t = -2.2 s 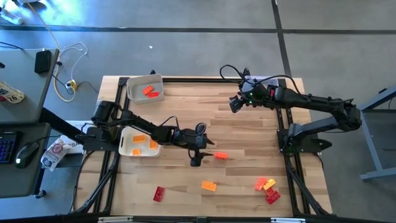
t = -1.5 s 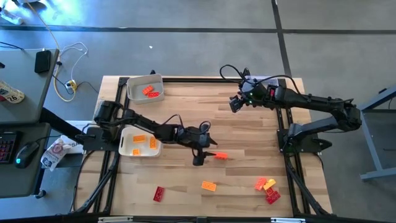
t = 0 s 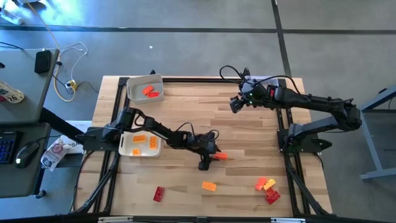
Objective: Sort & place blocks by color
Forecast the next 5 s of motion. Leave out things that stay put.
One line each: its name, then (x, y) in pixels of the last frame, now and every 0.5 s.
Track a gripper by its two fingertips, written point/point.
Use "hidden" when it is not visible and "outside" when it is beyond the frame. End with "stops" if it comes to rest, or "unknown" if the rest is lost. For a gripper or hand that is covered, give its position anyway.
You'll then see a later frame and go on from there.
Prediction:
coral long brick: (220, 155) (210, 142) (200, 128) (189, 115) (171, 97) (157, 84) (154, 83) (154, 84) (155, 85) hidden hidden
robot's left gripper: (220, 153)/(219, 160) (218, 153)/(217, 156) (208, 138)/(208, 141) (188, 114)/(188, 117) (167, 93)/(169, 95) (154, 87)/(156, 88) (150, 87)/(153, 88) (148, 86)/(153, 89) (152, 88)/(158, 93) (165, 88)/(170, 92) (170, 89)/(175, 94)
robot's right gripper: (230, 99)/(237, 94) (229, 103)/(235, 98) (226, 113)/(231, 107) (225, 123)/(230, 116) (228, 139)/(232, 132) (229, 150)/(234, 142) (238, 165)/(242, 157) (248, 180)/(253, 172) (257, 190)/(264, 183) (274, 194)/(278, 185) (282, 198)/(282, 187)

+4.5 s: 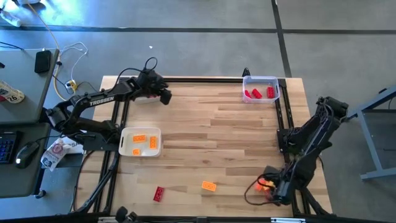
robot's left gripper: (165, 88)/(170, 92) (170, 89)/(175, 94) (169, 88)/(174, 93) (169, 88)/(174, 93) (169, 88)/(174, 93) (169, 88)/(174, 92) (170, 89)/(175, 93) (170, 89)/(175, 94) (169, 91)/(174, 96) (175, 100)/(179, 106) (182, 113)/(184, 121)
robot's right gripper: (274, 194)/(278, 185) (282, 198)/(282, 187) (279, 200)/(277, 189) (275, 204)/(273, 193) (275, 201)/(274, 195) (275, 206)/(275, 201) (261, 186)/(262, 182) (251, 157)/(253, 153) (251, 131)/(254, 128) (254, 110)/(257, 107) (257, 94)/(261, 92)

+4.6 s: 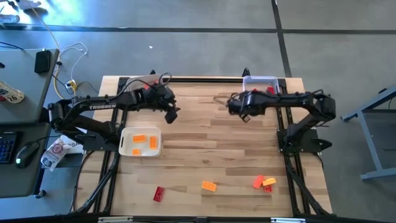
robot's left gripper: (176, 102)/(180, 109) (183, 116)/(185, 124) (189, 128)/(189, 136) (189, 133)/(189, 141) (189, 132)/(189, 141) (189, 130)/(189, 141) (191, 137)/(190, 148) (188, 151)/(186, 163) (175, 163)/(175, 174) (166, 170)/(168, 180) (163, 163)/(166, 173)
robot's right gripper: (256, 106)/(259, 103) (255, 93)/(259, 90) (254, 94)/(258, 92) (253, 94)/(258, 93) (252, 94)/(259, 92) (248, 95)/(255, 92) (238, 92)/(245, 89) (231, 98)/(237, 95) (229, 102)/(235, 98) (227, 105)/(233, 101) (220, 129)/(225, 123)

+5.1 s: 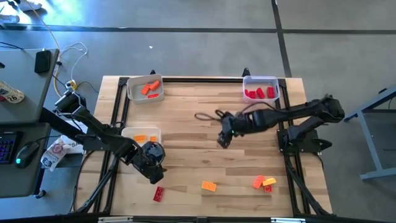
orange brick: (209, 186) (209, 186) (209, 186) (209, 186) (209, 186) (209, 186) (209, 186) (209, 185) (207, 182) (199, 176) (190, 168)
robot's left gripper: (163, 160)/(166, 170) (168, 148)/(172, 158) (172, 145)/(176, 155) (173, 145)/(176, 155) (174, 145)/(178, 155) (174, 145)/(178, 155) (174, 145)/(178, 155) (174, 145)/(178, 155) (174, 145)/(178, 155) (182, 155)/(185, 164) (183, 159)/(185, 167)
robot's right gripper: (218, 134)/(223, 128) (216, 155)/(219, 147) (209, 172)/(210, 162) (205, 181)/(206, 172) (208, 192)/(208, 182) (208, 191)/(209, 182) (210, 191)/(211, 182) (211, 193)/(212, 184) (210, 187)/(211, 183) (199, 181)/(200, 176) (191, 171)/(192, 166)

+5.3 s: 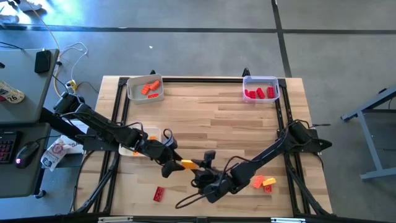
orange brick: (189, 165) (187, 162) (187, 160) (183, 158) (169, 147) (155, 137) (148, 141) (144, 145) stops
robot's left gripper: (183, 160)/(185, 169) (185, 161)/(185, 168) (185, 161)/(186, 164) (182, 159)/(183, 162) (168, 149)/(169, 152) (152, 139)/(154, 141) (145, 142)/(147, 144) (138, 145)/(140, 149) (137, 144)/(141, 150) (135, 147)/(140, 153) (135, 146)/(140, 153)
robot's right gripper: (191, 167)/(192, 162) (189, 163)/(190, 159) (189, 162)/(190, 157) (188, 166)/(190, 157) (193, 167)/(195, 158) (212, 164)/(214, 155) (238, 169)/(239, 160) (254, 182)/(254, 172) (258, 195)/(255, 185) (260, 189)/(257, 180) (258, 187)/(255, 179)

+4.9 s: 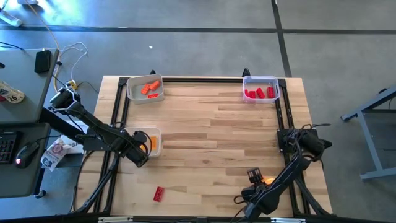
coral brick: (259, 181) (259, 180) hidden (215, 162) (208, 157) (196, 155) (188, 154) (181, 151) (178, 149) hidden hidden
robot's left gripper: (135, 146)/(140, 153) (135, 146)/(140, 153) (140, 147)/(144, 155) (155, 142)/(158, 151) (172, 146)/(173, 156) (179, 147)/(179, 158) (182, 147)/(182, 159) (184, 144)/(184, 155) (183, 144)/(184, 147) (179, 131)/(180, 134) (166, 111)/(167, 113)
robot's right gripper: (259, 188)/(256, 179) (255, 181)/(254, 179) (243, 173)/(243, 171) (222, 165)/(222, 163) (207, 156)/(207, 154) (196, 155)/(197, 153) (187, 154)/(187, 151) (177, 151)/(178, 148) (176, 149)/(177, 144) (185, 149)/(186, 139) (201, 153)/(201, 144)

